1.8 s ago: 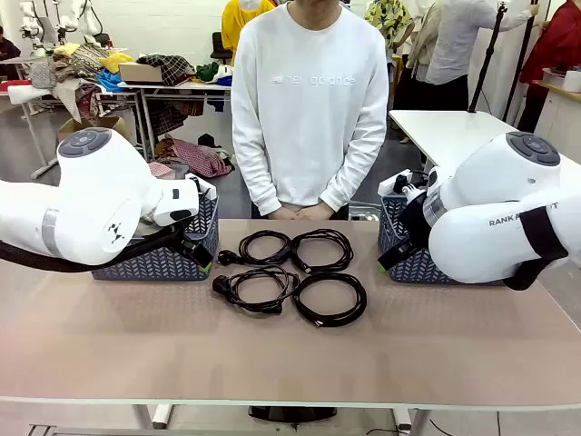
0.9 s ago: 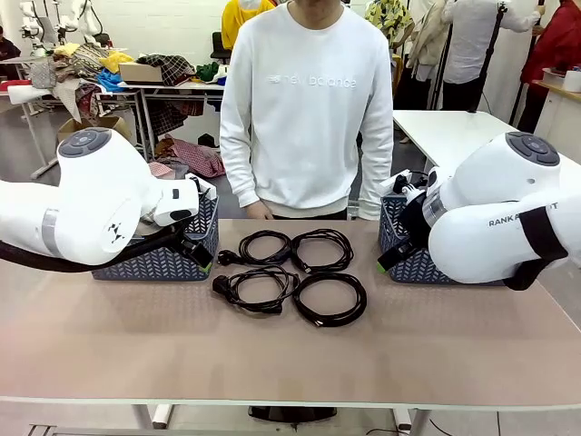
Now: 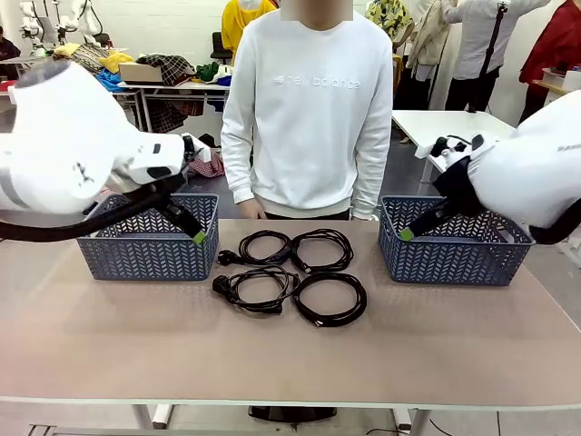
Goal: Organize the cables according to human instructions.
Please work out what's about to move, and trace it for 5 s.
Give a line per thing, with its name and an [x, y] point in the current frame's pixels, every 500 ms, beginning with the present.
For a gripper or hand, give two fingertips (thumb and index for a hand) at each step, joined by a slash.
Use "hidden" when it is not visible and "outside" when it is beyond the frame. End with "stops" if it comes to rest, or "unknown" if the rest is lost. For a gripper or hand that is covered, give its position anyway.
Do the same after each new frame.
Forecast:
hand on the left: [264, 216]/[258, 227] [261, 220]/[257, 231] [261, 220]/[256, 231] [263, 216]/[254, 226] [223, 202]/[212, 216] [182, 188]/[170, 205] [165, 183]/[154, 201] [164, 184]/[154, 203] [166, 187]/[156, 207] stops
robot's left gripper: [198, 237]/[174, 216] [170, 217]/[151, 201] [149, 210]/[130, 200] [151, 210]/[132, 200] [150, 210]/[131, 200] [150, 210]/[131, 200] [150, 210]/[131, 200] [161, 220]/[144, 204] [194, 252]/[191, 223] [206, 281]/[213, 253] [217, 294]/[229, 268]
robot's right gripper: [431, 222]/[407, 235] [452, 215]/[431, 228] stops

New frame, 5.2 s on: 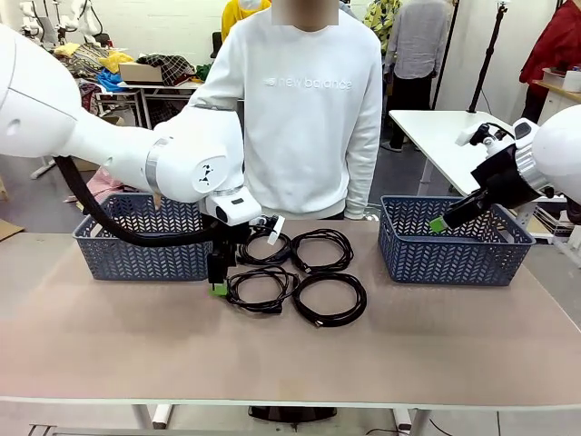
black power cord with plug: [257, 290] [257, 290] [257, 290] [257, 290] [257, 290] [257, 290] [257, 290] [256, 291] [247, 290] [247, 286] [251, 243]
hand on the left: [167, 189]/[157, 209] [168, 189]/[159, 208] [169, 188]/[161, 207] [168, 186]/[159, 205] [168, 185]/[158, 204] [167, 183]/[157, 203] [168, 183]/[158, 203] [169, 183]/[159, 202] [169, 183]/[160, 203] [187, 144]/[180, 163] [231, 201]/[225, 218]
robot's left gripper: [222, 293]/[233, 267] [221, 294]/[233, 268] [221, 294]/[233, 268] [226, 298]/[239, 272] [228, 312]/[243, 286] [231, 321]/[245, 294] [233, 322]/[246, 299] [237, 318]/[243, 306] [239, 312]/[240, 310] [242, 308]/[244, 304] [248, 261]/[251, 256]

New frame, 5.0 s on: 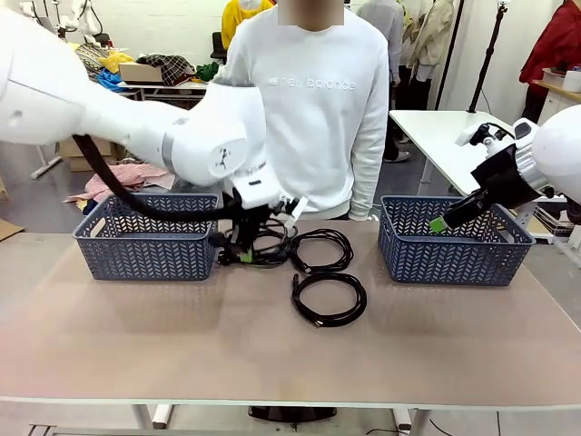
black power cord with plug: [251, 243] [229, 202] [185, 191] [167, 202] [168, 228] [168, 254] stops
hand on the left: [231, 201]/[225, 218] [250, 221]/[244, 232] [248, 222]/[244, 233] stops
robot's left gripper: [248, 261]/[251, 256] [223, 221]/[225, 217] [174, 201]/[176, 197] [159, 217]/[160, 213] [162, 224]/[163, 217] [161, 228]/[164, 210] [161, 227]/[164, 204] [163, 228]/[164, 206] [164, 228]/[166, 206] [204, 218]/[201, 196] [236, 232]/[233, 209]

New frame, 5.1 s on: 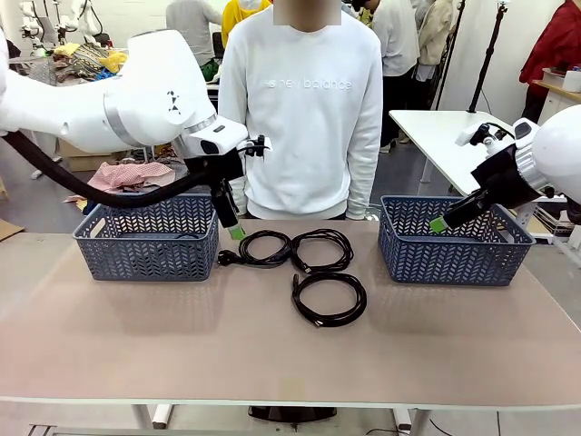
hand on the left: [245, 223]/[241, 234] [242, 222]/[237, 233] [239, 221]/[234, 232] [234, 218]/[230, 229] [231, 215]/[227, 226] [234, 216]/[229, 227] [240, 218]/[236, 229] [249, 221]/[244, 232] stops
hand on the right: [346, 225]/[350, 236] [344, 224]/[348, 235] [342, 223]/[346, 234] [370, 209]/[381, 216] [429, 196]/[451, 205] [428, 198]/[450, 209] [426, 199]/[448, 211] [427, 200]/[447, 213] outside outside outside
robot's left gripper: [238, 236]/[236, 213] [238, 256]/[238, 231] stops
robot's right gripper: [454, 213]/[434, 227] [454, 213]/[434, 227] [454, 213]/[434, 227] [454, 213]/[434, 227] [454, 213]/[434, 227] [454, 213]/[434, 227] [451, 213]/[431, 228] [411, 228]/[389, 243] [381, 252]/[356, 271] [364, 271]/[339, 292] [364, 271]/[338, 292]

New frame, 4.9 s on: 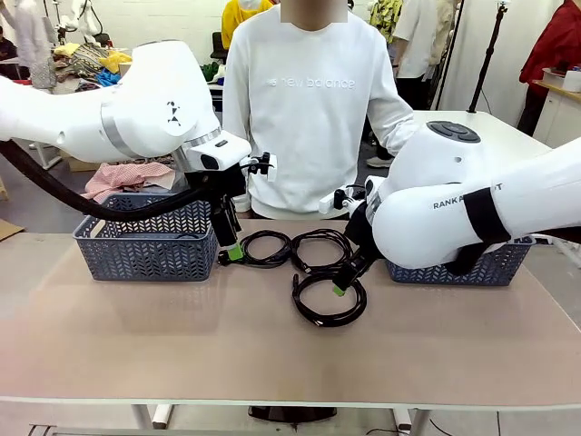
coiled black data cable: [330, 299] [330, 299] [330, 299] [330, 299] [330, 299] [330, 299] [330, 299] [330, 299] [330, 299] [325, 293] [322, 289]
robot's right gripper: [364, 271]/[338, 292] [362, 275]/[337, 296] [342, 284]/[314, 303] [325, 288]/[295, 306] [318, 292]/[288, 310] [320, 297]/[291, 314] [320, 297]/[291, 313] [318, 298]/[290, 313] [309, 302]/[296, 310] [304, 307]/[301, 308] [302, 305]/[298, 307]

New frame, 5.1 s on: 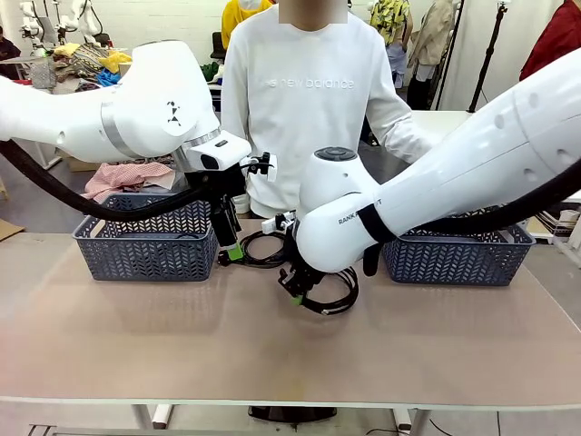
coiled black data cable: [322, 288] [331, 267] [369, 236] [411, 204] [419, 196] [418, 199] [436, 198] [440, 211] [438, 222] [438, 253] [438, 253]
robot's right gripper: [302, 302]/[298, 304] [315, 285]/[311, 288] [369, 252]/[367, 255] [412, 223]/[411, 226] [420, 216]/[419, 219] [419, 218]/[418, 221] [438, 218]/[438, 221] [444, 230]/[444, 233] [442, 230]/[443, 237] [443, 214]/[441, 231] [443, 211]/[441, 231]

